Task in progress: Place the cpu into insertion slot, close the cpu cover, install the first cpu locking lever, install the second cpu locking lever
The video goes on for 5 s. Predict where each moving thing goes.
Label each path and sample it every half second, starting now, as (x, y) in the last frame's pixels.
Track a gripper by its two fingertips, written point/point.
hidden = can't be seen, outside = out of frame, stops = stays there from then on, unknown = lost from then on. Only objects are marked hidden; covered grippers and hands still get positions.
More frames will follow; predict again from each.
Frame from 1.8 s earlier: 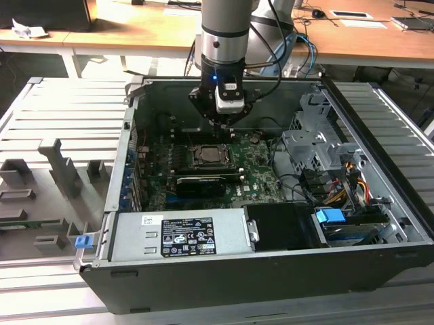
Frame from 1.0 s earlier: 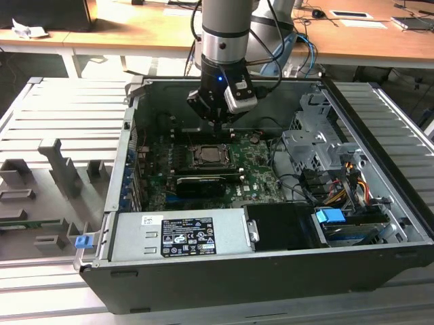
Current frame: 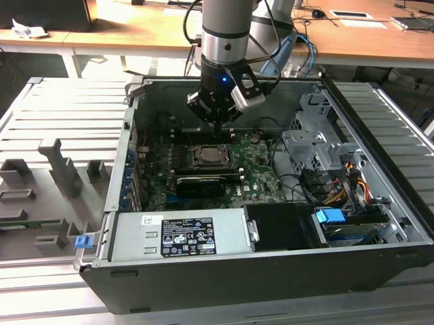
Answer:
gripper: (216, 136)/(216, 136) (216, 138)/(216, 138) (212, 138)/(212, 138) (211, 138)/(211, 138) (211, 138)/(210, 138) stops

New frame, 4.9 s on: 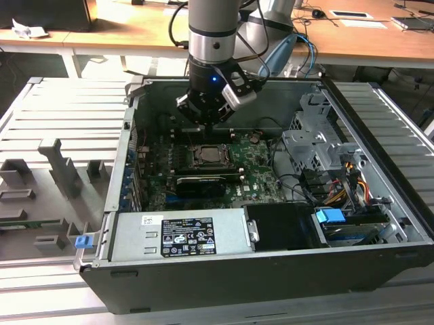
gripper: (207, 138)/(207, 138) (207, 138)/(207, 138) (206, 138)/(206, 138) (203, 139)/(202, 139) (197, 139)/(197, 139) (195, 139)/(195, 139) (188, 139)/(187, 139) (179, 137)/(179, 137) (178, 132)/(178, 132) stops

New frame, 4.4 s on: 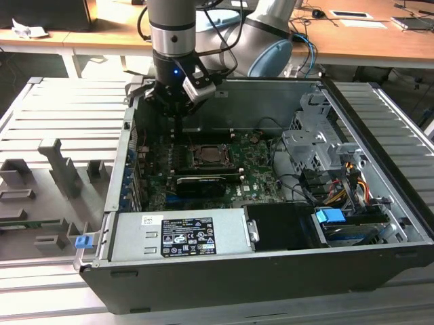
metal cpu locking lever: (189, 137) (189, 137) (189, 137) (189, 137) (191, 136) (193, 136) (194, 135) (201, 137) (207, 139) stops
gripper: (178, 131)/(178, 131) (178, 131)/(178, 131) (178, 131)/(178, 131) (182, 131)/(182, 131) (185, 131)/(185, 131) (188, 132)/(188, 132) (190, 132)/(190, 132) (193, 133)/(193, 133) (195, 133)/(195, 133) stops

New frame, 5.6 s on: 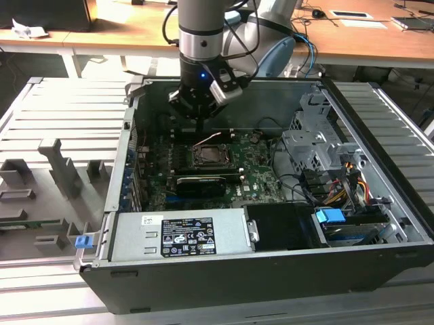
gripper: (199, 133)/(199, 133) (200, 133)/(200, 133) (202, 133)/(202, 133) (203, 133)/(203, 133) (204, 133)/(203, 133) (205, 133)/(204, 133) (206, 133)/(206, 133) (207, 133)/(207, 133) (209, 133)/(209, 133) (209, 134)/(209, 134) (209, 137)/(209, 137)

